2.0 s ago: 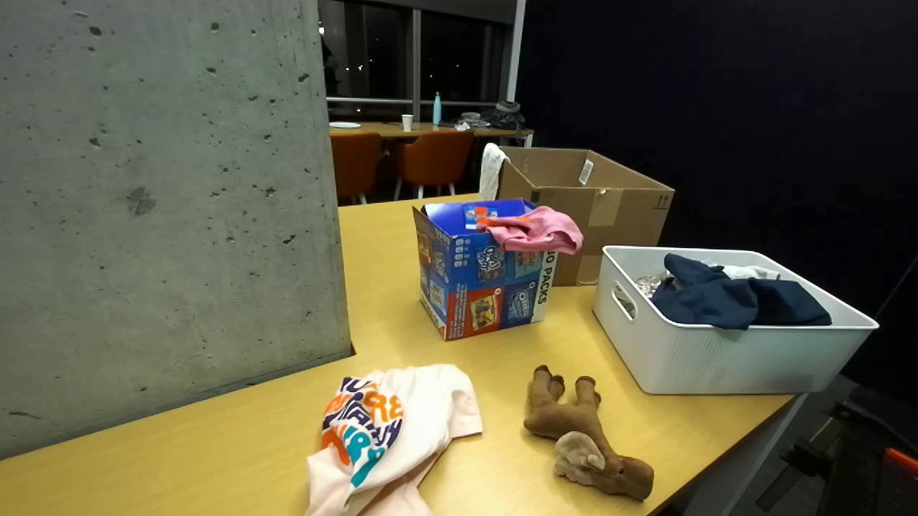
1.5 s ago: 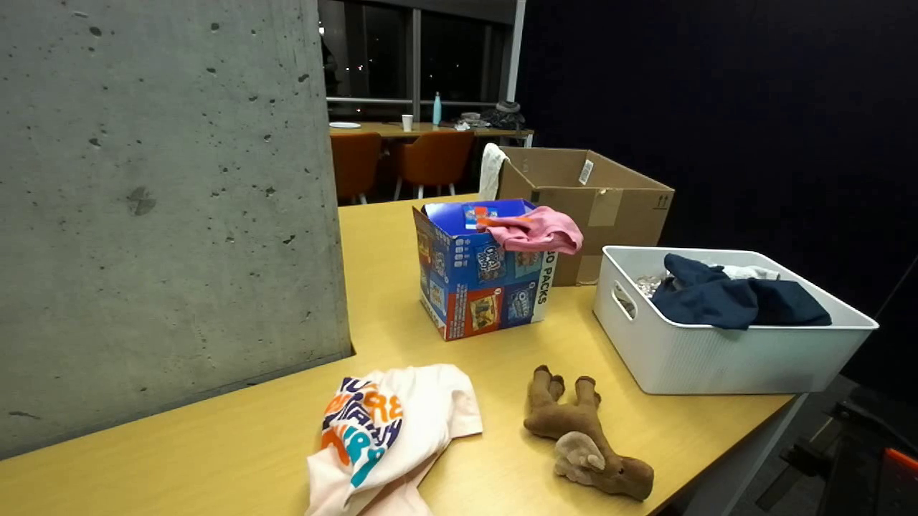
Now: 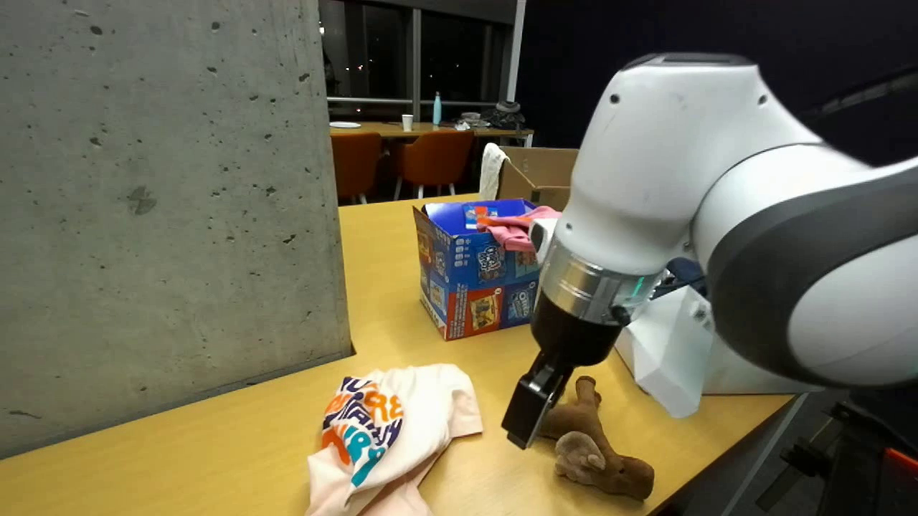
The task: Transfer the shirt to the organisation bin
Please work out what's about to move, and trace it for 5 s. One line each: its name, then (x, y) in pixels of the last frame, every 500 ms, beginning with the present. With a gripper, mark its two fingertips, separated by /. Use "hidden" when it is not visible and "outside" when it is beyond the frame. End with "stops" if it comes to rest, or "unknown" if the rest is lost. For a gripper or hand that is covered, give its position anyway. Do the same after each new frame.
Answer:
gripper: (554, 385)/(520, 437) (483, 370)/(443, 414) (447, 382)/(409, 424) (423, 394)/(403, 415) (407, 401)/(406, 401) (409, 385)/(393, 399) (428, 381)/(387, 418) (425, 409)/(377, 457) (428, 432)/(390, 472) (415, 450)/(400, 465) (396, 421)/(394, 423)

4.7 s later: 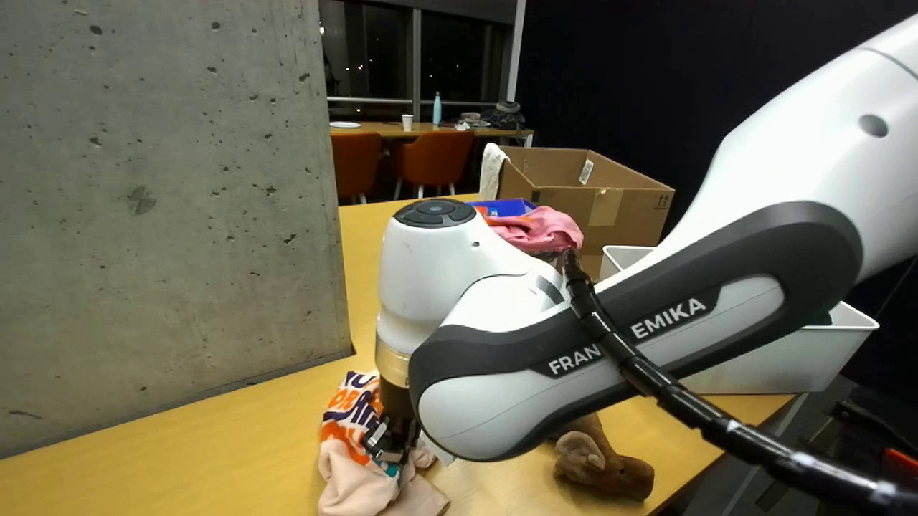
pale pink printed shirt: (386, 444) (391, 438) (425, 414) (500, 424) (576, 434) (638, 441) stops
gripper: (408, 449)/(402, 456) (397, 392)/(395, 394) (468, 314)/(466, 316) (604, 272)/(602, 274) (771, 286)/(767, 292) (839, 287)/(812, 315) (849, 370)/(808, 414) (762, 415)/(722, 453) (695, 419)/(654, 455) (673, 429)/(632, 461) (658, 448)/(618, 479)

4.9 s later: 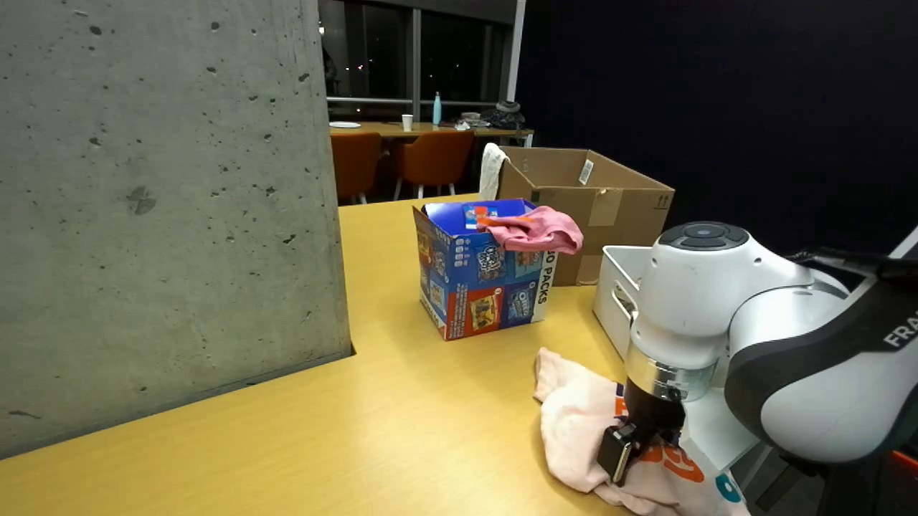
pale pink printed shirt: (635, 443) (630, 439) (620, 429) (633, 353) (671, 242) (744, 224) (775, 268) (781, 283) (776, 280) (771, 281) (767, 286)
small bright pink cloth: (536, 229) (536, 229) (536, 229) (536, 228) (531, 211) stops
gripper: (660, 447)/(618, 479) (642, 452)/(618, 468) (622, 435)/(610, 441) (619, 332)/(607, 337) (668, 204)/(656, 208) (753, 202)/(741, 205) (792, 270)/(779, 273) (806, 289)/(792, 290) (797, 278)/(780, 279) (811, 260)/(767, 261) (862, 204)/(806, 208)

